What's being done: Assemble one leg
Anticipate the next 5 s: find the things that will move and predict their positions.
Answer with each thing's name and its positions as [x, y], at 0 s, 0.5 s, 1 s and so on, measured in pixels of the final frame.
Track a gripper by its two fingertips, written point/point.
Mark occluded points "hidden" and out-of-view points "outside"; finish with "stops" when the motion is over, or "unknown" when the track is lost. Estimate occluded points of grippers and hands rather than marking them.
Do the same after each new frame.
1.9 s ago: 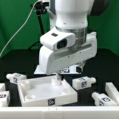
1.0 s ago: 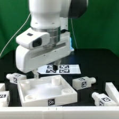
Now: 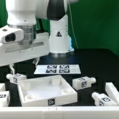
white table leg: [17, 78] [17, 78] [17, 78] [17, 78] [17, 78] [17, 78] [17, 78] hidden hidden hidden [25, 69]
white square tabletop: [46, 91] [46, 91] [46, 91] [46, 91] [46, 91] [46, 91] [46, 91] [46, 91] [46, 91] [45, 92] [44, 93]
gripper: [16, 74]/[32, 69] [23, 75]/[38, 69] [14, 71]/[30, 67] [20, 73]/[36, 68] [10, 76]/[25, 70] [10, 77]/[25, 72] [11, 79]/[26, 74] [13, 82]/[27, 76] [12, 82]/[26, 76] [16, 80]/[22, 78] [24, 66]/[30, 64]

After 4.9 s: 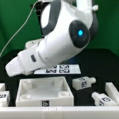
white table leg: [25, 69] [25, 68] [27, 65] [31, 62] [42, 61] [45, 62] [48, 64] [54, 67] [52, 69] [48, 71] [57, 74]
gripper: [23, 69]/[29, 67] [23, 68]/[29, 65] [29, 58]/[37, 57] [25, 59]/[32, 58] [39, 58]/[47, 56] [36, 59]/[44, 57] [45, 61]/[55, 60] [49, 63]/[58, 61] [48, 64]/[58, 63] [47, 66]/[56, 65] [54, 70]/[63, 69]

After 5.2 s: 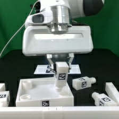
white table leg: [61, 75] [62, 78] [64, 81] [61, 83] [60, 83] [60, 83] [61, 83] stops
white square tabletop: [44, 93] [44, 92] [43, 92] [40, 92] [39, 92] stops
gripper: [54, 70]/[64, 70] [63, 73]/[72, 72] [61, 76]/[70, 75] [56, 78]/[65, 77] [49, 78]/[69, 78] [50, 71]/[73, 69] [57, 71]/[79, 67] [55, 63]/[78, 59] [49, 65]/[72, 63] [49, 72]/[72, 70] [48, 75]/[70, 73]

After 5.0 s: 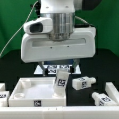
white table leg: [61, 82] [59, 83] [59, 83] [57, 83] [59, 83] [60, 83] [61, 83] [61, 83] [61, 83] [62, 83] [62, 83]
white square tabletop: [39, 92] [39, 92] [39, 92] [40, 92] [44, 91] [46, 91] [47, 91] stops
gripper: [48, 75]/[70, 73] [54, 75]/[64, 74] [54, 75]/[64, 74] [53, 75]/[63, 75] [55, 74]/[61, 76] [56, 73]/[66, 77] [52, 75]/[70, 77] [51, 78]/[73, 76] [50, 79]/[72, 75] [56, 78]/[66, 76] [57, 78]/[67, 77]

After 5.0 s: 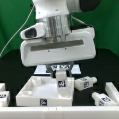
white table leg: [62, 83] [70, 84] [73, 84] [74, 84] [74, 84] [74, 84] [73, 85] [73, 85] [76, 85] [82, 84] [87, 84]
white square tabletop: [47, 91] [53, 93] [55, 94] [55, 94] [55, 94] [55, 94] [54, 94] [54, 94] [57, 95] [63, 95] [67, 95]
white table leg: [85, 83] [85, 83] [85, 83] [85, 83] [85, 83] [85, 83] [86, 83] [86, 83] [87, 83] [90, 82] [92, 82]
gripper: [57, 78]/[67, 77] [65, 77]/[73, 78] [69, 77]/[78, 79] [65, 77]/[85, 78] [62, 79]/[84, 77] [61, 80]/[82, 76] [66, 79]/[76, 77] [67, 79]/[76, 77] [71, 78]/[81, 78] [83, 77]/[91, 79] [81, 76]/[97, 79]

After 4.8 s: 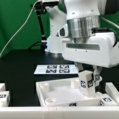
white table leg: [87, 84] [87, 84] [87, 84] [87, 84] [87, 84] [89, 84] [92, 84] [94, 84] stops
white square tabletop: [67, 95] [67, 95] [67, 95] [67, 95] [67, 95] [67, 95] [71, 94] [74, 93] [75, 92] stops
white table leg: [92, 82] [92, 82] [92, 82] [92, 82] [92, 82] [92, 82] [94, 82] [95, 82] [96, 82] stops
white table leg: [106, 101] [106, 101] [106, 101] [106, 101] [106, 101] [107, 101] [109, 102] [111, 102] stops
gripper: [85, 77]/[93, 79] [79, 77]/[99, 79] [76, 78]/[99, 77] [76, 80]/[97, 76] [80, 79]/[93, 76] [82, 78]/[92, 77] [88, 78]/[97, 78] [92, 77]/[102, 79] [87, 77]/[108, 79] [85, 78]/[108, 77] [84, 80]/[104, 77]

